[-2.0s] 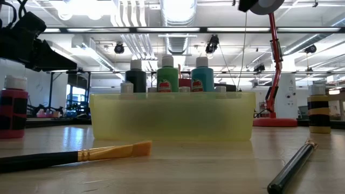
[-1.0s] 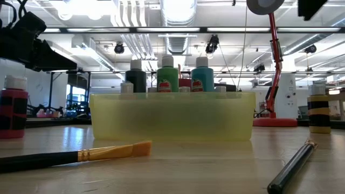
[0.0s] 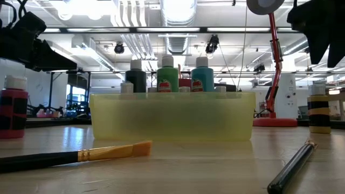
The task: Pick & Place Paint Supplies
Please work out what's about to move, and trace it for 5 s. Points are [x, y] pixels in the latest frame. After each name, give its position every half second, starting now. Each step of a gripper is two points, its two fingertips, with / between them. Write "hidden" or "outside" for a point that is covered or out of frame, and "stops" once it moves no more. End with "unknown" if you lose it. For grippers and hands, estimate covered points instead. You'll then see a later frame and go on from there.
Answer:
yellow paint bottle with black stripes: [319, 109] [319, 109] [319, 109] [319, 109] [318, 106] [268, 56] [225, 48] [229, 77] [229, 95] [228, 101] [227, 106]
robot's right gripper: [315, 64]/[331, 67] [310, 83]/[325, 85] [308, 89]/[320, 91] [308, 95]/[319, 97] [311, 93]/[317, 94] [269, 44]/[273, 48] [226, 31]/[230, 35] [225, 60]/[230, 63] [226, 80]/[231, 82] [223, 87]/[228, 89] [223, 90]/[228, 92]

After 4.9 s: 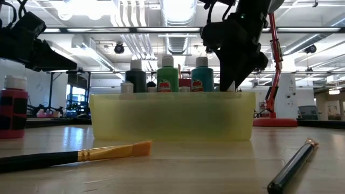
robot's right gripper: [224, 91]/[228, 92] [219, 88]/[230, 92] [214, 48]/[224, 55] [255, 33]/[266, 37] [275, 16]/[288, 23] [334, 26]/outside [343, 73]/outside outside outside outside outside

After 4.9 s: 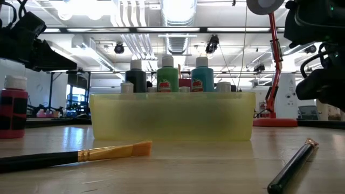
grey paint bottle with black stripes: hidden hidden hidden hidden [327, 95] [277, 78] [214, 57] [189, 60] [188, 80] [187, 102] [185, 109]
robot's right gripper: outside outside outside outside [311, 112]/[322, 114] [229, 24]/[234, 29] [186, 26]/[192, 28] [182, 43]/[190, 44] [183, 64]/[191, 65] [180, 81]/[188, 82] [178, 86]/[186, 86]

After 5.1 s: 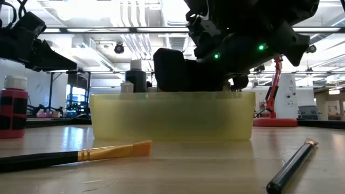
robot's right gripper: [177, 87]/[186, 87] [174, 87]/[187, 87] [162, 70]/[178, 69] [186, 4]/[197, 0] outside outside outside [304, 16]/[295, 26] [317, 73]/[295, 74] [329, 112]/[301, 109] [334, 149]/[308, 141]

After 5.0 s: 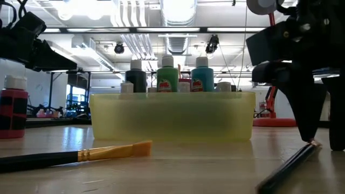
black-handled paintbrush: [290, 167] [266, 110] [242, 54] hidden [181, 22] [184, 27] [190, 44] [190, 60] [187, 72] [185, 78] [185, 80]
robot's right gripper: [334, 149]/[308, 141] [327, 147]/[315, 144] [323, 125]/[323, 124] [245, 10]/[245, 10] [199, 4]/[199, 4] [200, 13]/[200, 13] [200, 22]/[200, 22] [198, 36]/[198, 36] [193, 45]/[193, 45] [195, 56]/[195, 56] [194, 57]/[194, 57]

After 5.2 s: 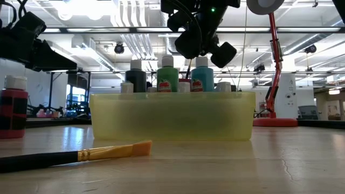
robot's right gripper: [194, 57]/[194, 57] [193, 57]/[189, 54] [182, 30]/[179, 23] outside outside outside outside outside outside outside outside

